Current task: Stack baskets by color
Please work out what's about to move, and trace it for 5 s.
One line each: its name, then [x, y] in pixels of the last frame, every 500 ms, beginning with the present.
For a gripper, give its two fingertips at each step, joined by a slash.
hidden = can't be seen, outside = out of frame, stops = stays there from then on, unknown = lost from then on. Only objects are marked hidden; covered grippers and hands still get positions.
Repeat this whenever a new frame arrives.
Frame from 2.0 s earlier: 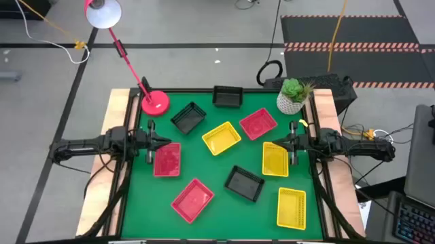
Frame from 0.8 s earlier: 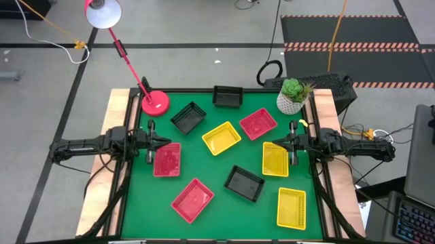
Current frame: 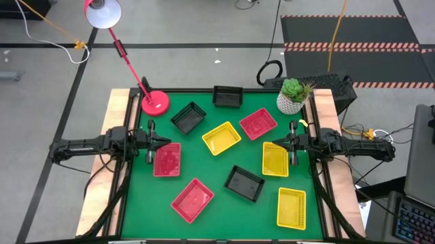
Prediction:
robot's left gripper: [171, 142]/[171, 143] [171, 142]/[171, 143] [171, 142]/[171, 143] [171, 141]/[171, 143] [170, 136]/[170, 138] [167, 122]/[167, 122] [165, 101]/[165, 101] [169, 85]/[169, 86] [186, 90]/[187, 91] stops
robot's right gripper: [272, 142]/[272, 142] [272, 142]/[272, 142] [272, 142]/[272, 142] [272, 142]/[272, 142] [272, 143]/[272, 143] [272, 143]/[272, 143] [272, 143]/[272, 143] [272, 143]/[272, 143] [272, 142]/[272, 142] [284, 123]/[284, 123] [285, 109]/[285, 109]

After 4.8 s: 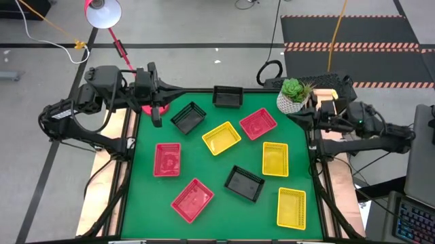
robot's left gripper: [187, 90]/[187, 91] [187, 90]/[187, 91] [187, 92]/[187, 94] [189, 96]/[189, 97] [200, 102]/[200, 103] [187, 114]/[190, 115] [177, 111]/[183, 115] [183, 115]/[189, 118] [192, 122]/[198, 126] stops
robot's right gripper: [285, 115]/[285, 115] [278, 103]/[278, 103] [264, 104]/[264, 104] [265, 104]/[265, 104] [267, 109]/[267, 109] [260, 104]/[260, 104] stops

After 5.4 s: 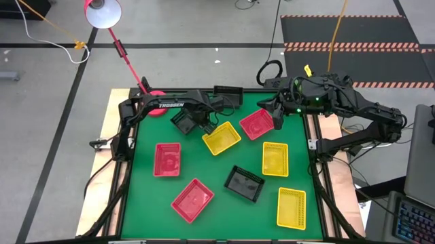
black plastic basket: [188, 117] [186, 120] [184, 122] [186, 117] [190, 105] [204, 94] [217, 93] [221, 95] [221, 95] [222, 95] [220, 91]
robot's left gripper: [197, 122]/[200, 125] [196, 125]/[197, 126] [192, 128]/[195, 131] [192, 127]/[193, 127] [195, 114]/[195, 114] [209, 107]/[209, 107] [221, 109]/[221, 109] [224, 112]/[224, 113] [223, 112]/[223, 112] [225, 109]/[225, 110] [220, 110]/[221, 110]
robot's right gripper: [257, 103]/[257, 103] [257, 103]/[257, 103] [257, 103]/[257, 103] [257, 103]/[257, 103] [258, 101]/[258, 101] [247, 98]/[248, 97] [237, 102]/[240, 96] [234, 111]/[236, 103] [236, 105]/[238, 98] [234, 110]/[235, 102] [232, 113]/[234, 105]

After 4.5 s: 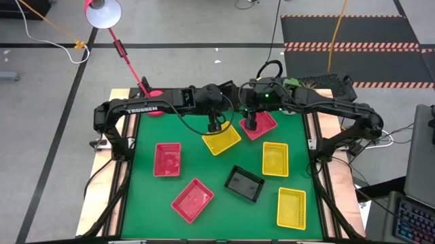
black plastic basket: [228, 96] [228, 96] [228, 96] [228, 96] [228, 96] [225, 96] [222, 97] [219, 97] stops
robot's left gripper: [225, 110]/[225, 110] [221, 109]/[221, 110] [225, 95]/[225, 96] [233, 103]/[233, 104] [232, 100]/[232, 101] [226, 102]/[226, 103] [221, 102]/[221, 102] [221, 102]/[221, 103] [221, 99]/[222, 105] [221, 92]/[222, 99] [212, 105]/[215, 110]
robot's right gripper: [233, 110]/[234, 103] [233, 112]/[235, 104] [256, 100]/[259, 93] [264, 93]/[269, 86] stops

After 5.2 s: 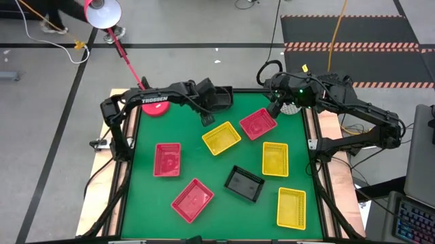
robot's left gripper: [210, 112]/[211, 114] [210, 112]/[210, 112] [210, 108]/[210, 109] [209, 108]/[209, 108] [207, 107]/[207, 108] [206, 107]/[207, 107] [208, 113]/[208, 113] [202, 130]/[202, 130] [192, 149]/[193, 149] [203, 154]/[204, 154] [212, 152]/[213, 152]
robot's right gripper: [264, 93]/[268, 87] [263, 94]/[267, 88] [263, 94]/[267, 88] [263, 94]/[267, 88] [261, 97]/[266, 92] [260, 101]/[264, 96] [262, 105]/[266, 100] [270, 112]/[275, 109] [271, 116]/[276, 112] [272, 126]/[276, 121] [282, 143]/[285, 138]

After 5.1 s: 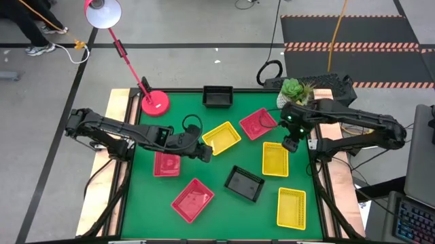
yellow plastic basket: [222, 138] [222, 138] [222, 138] [222, 138] [222, 138] [222, 136] [229, 140] [247, 152] [265, 155] [276, 159] [277, 162]
robot's left gripper: [212, 151]/[213, 151] [212, 149]/[213, 149] [211, 152]/[212, 153] [208, 164]/[208, 164] [207, 164]/[207, 165] [206, 163]/[207, 163] [206, 162]/[207, 162] [213, 141]/[214, 142] [213, 132]/[216, 134] [211, 133]/[214, 135] [212, 137]/[216, 139]
robot's right gripper: [284, 147]/[288, 141] [292, 169]/[298, 163] [259, 174]/[265, 168] [231, 149]/[231, 139] [228, 149]/[226, 141] [227, 146]/[226, 146] [235, 150]/[235, 149] [257, 161]/[257, 160] [277, 160]/[277, 160] [291, 161]/[291, 160] [288, 162]/[288, 162]

